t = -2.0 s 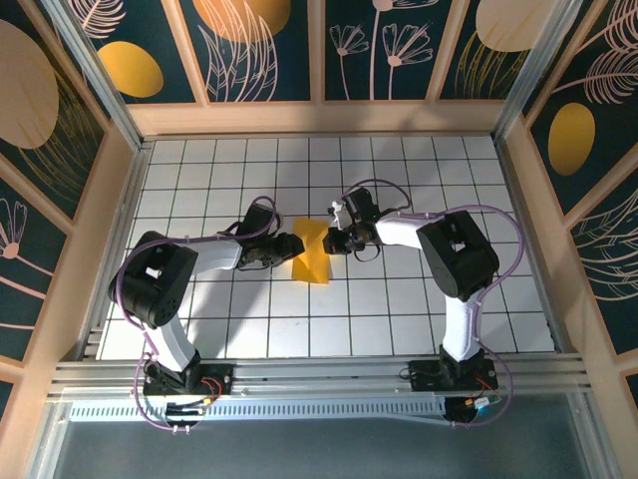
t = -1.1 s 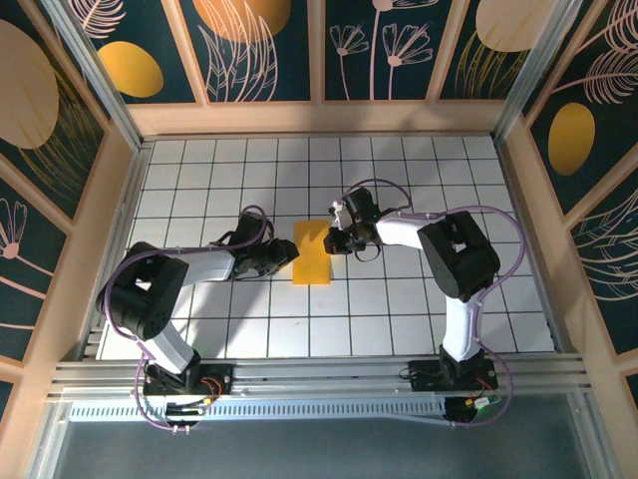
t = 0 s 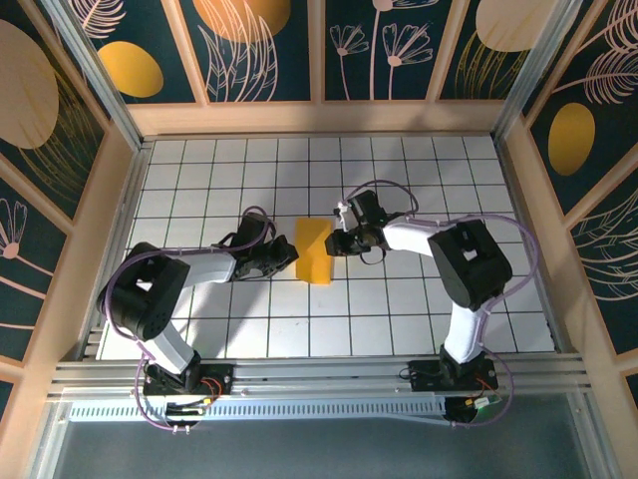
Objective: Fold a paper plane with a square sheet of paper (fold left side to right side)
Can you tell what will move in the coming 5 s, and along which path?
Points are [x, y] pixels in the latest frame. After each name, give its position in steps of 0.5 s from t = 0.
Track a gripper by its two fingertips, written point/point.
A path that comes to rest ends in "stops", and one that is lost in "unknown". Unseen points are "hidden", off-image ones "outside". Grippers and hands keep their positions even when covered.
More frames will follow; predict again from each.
robot's left gripper: [297, 257]/[297, 257] [298, 254]/[298, 254] [299, 256]/[299, 256] [301, 257]/[301, 257] [300, 259]/[302, 256] [284, 240]/[288, 236] [315, 234]/[315, 234] [318, 244]/[318, 244] stops
robot's right gripper: [327, 250]/[334, 249] [336, 236]/[355, 228] [314, 294]/[330, 271] [303, 289]/[315, 269] [306, 273]/[306, 273] [313, 268]/[313, 268] [316, 277]/[316, 277] [317, 276]/[317, 276] [327, 271]/[327, 271] [330, 263]/[330, 263] [331, 262]/[331, 262]

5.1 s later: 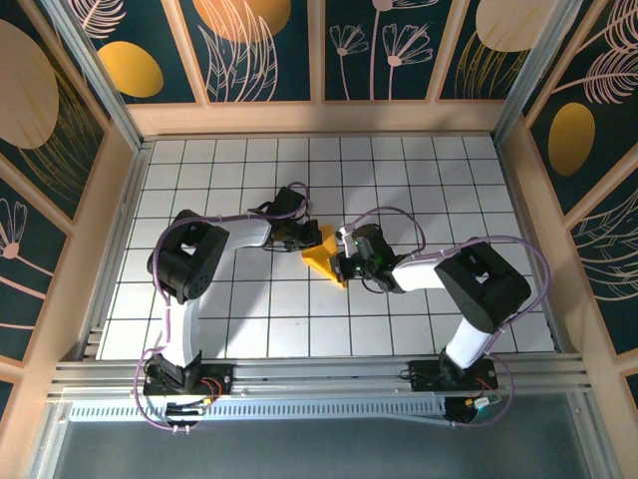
robot's left gripper: [319, 243]/[319, 243] [319, 243]/[319, 243] [319, 243]/[319, 243] [320, 242]/[320, 242] [320, 242]/[320, 242] [320, 242]/[320, 242] [320, 242]/[320, 242] [320, 231]/[323, 230] [308, 240]/[308, 240] [318, 253]/[318, 253] [321, 259]/[321, 258]

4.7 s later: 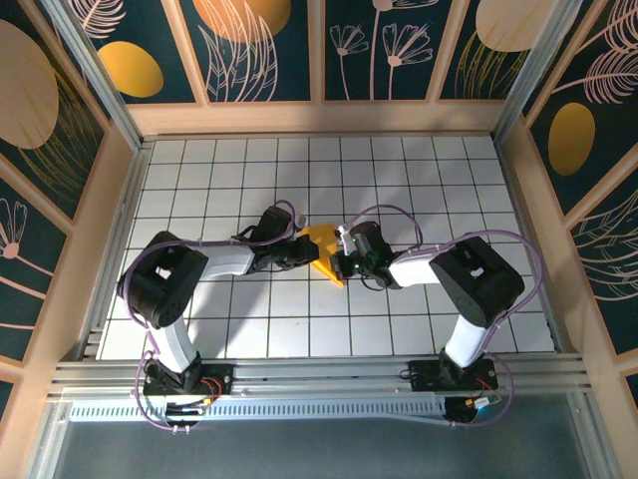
robot's right gripper: [332, 261]/[332, 261] [332, 261]/[332, 261] [332, 261]/[332, 261] [332, 261]/[332, 261] [331, 257]/[336, 255] [333, 256]/[333, 256] [330, 275]/[330, 275] [331, 277]/[331, 277] [330, 275]/[330, 275] [331, 281]/[331, 281] [333, 286]/[333, 286]

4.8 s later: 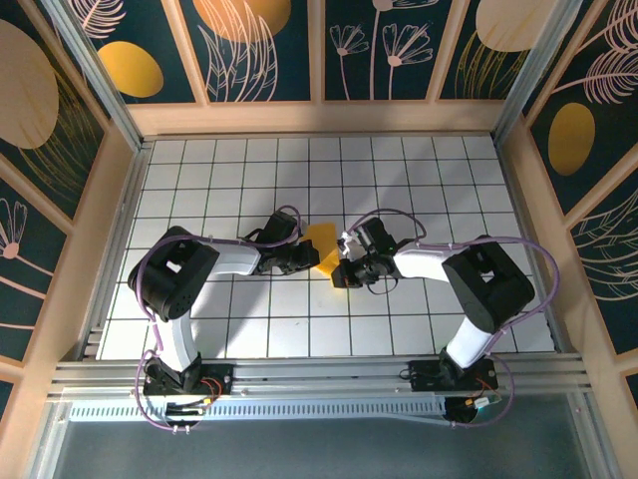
robot's left gripper: [317, 261]/[317, 261] [317, 261]/[317, 261] [317, 261]/[317, 261] [318, 261]/[318, 261] [318, 260]/[318, 260] [317, 258]/[318, 258] [320, 261]/[320, 261] [330, 274]/[330, 274] [329, 272]/[329, 272] [328, 271]/[328, 271] [310, 256]/[311, 255]
robot's right gripper: [332, 284]/[332, 284] [334, 286]/[334, 286] [343, 294]/[343, 294] [336, 278]/[336, 278] [336, 281]/[336, 281] stops

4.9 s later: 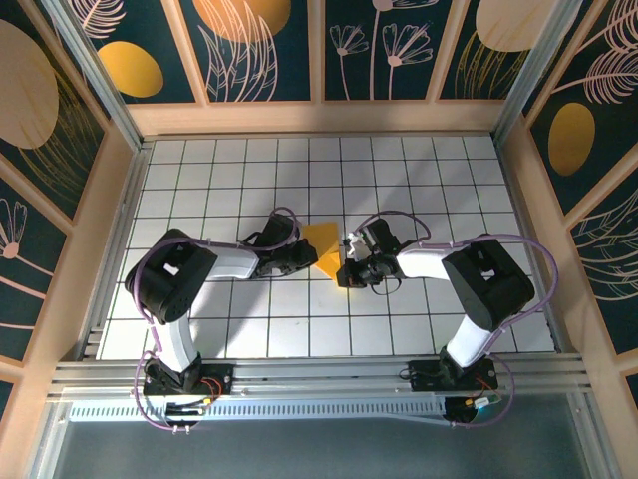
robot's left gripper: [313, 259]/[315, 258] [287, 247]/[289, 246] [308, 259]/[308, 259] [316, 257]/[317, 257] stops
robot's right gripper: [339, 284]/[339, 284] [339, 284]/[339, 284] [339, 284]/[339, 284] [339, 284]/[339, 284] [340, 282]/[340, 282] [329, 273]/[329, 273] [327, 271]/[327, 271] [331, 275]/[331, 275] [335, 278]/[335, 278] [337, 282]/[337, 282] [341, 287]/[341, 287]

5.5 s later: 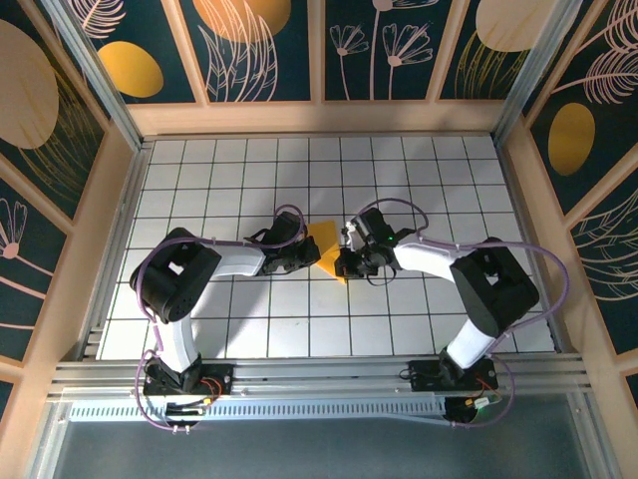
yellow sheet of paper: [323, 249] [325, 246] [327, 244] [327, 241] [326, 237] [325, 237] [325, 237] [326, 235] [328, 233] stops
robot's left gripper: [315, 256]/[315, 256] [315, 256]/[315, 256] [316, 256]/[316, 256] [321, 246]/[322, 246] [297, 226]/[305, 222] [285, 235]/[295, 230] [285, 238]/[295, 232] [286, 238]/[297, 231] [294, 231]/[304, 224] [305, 225]/[313, 218] [312, 222]/[312, 222]
robot's right gripper: [337, 273]/[337, 273] [340, 282]/[340, 282] [343, 286]/[343, 286] [361, 251]/[369, 252] [338, 240]/[346, 238] [328, 242]/[336, 239] [332, 240]/[342, 237] [335, 239]/[335, 239] [340, 230]/[340, 230] [340, 233]/[340, 233] [346, 230]/[355, 229]

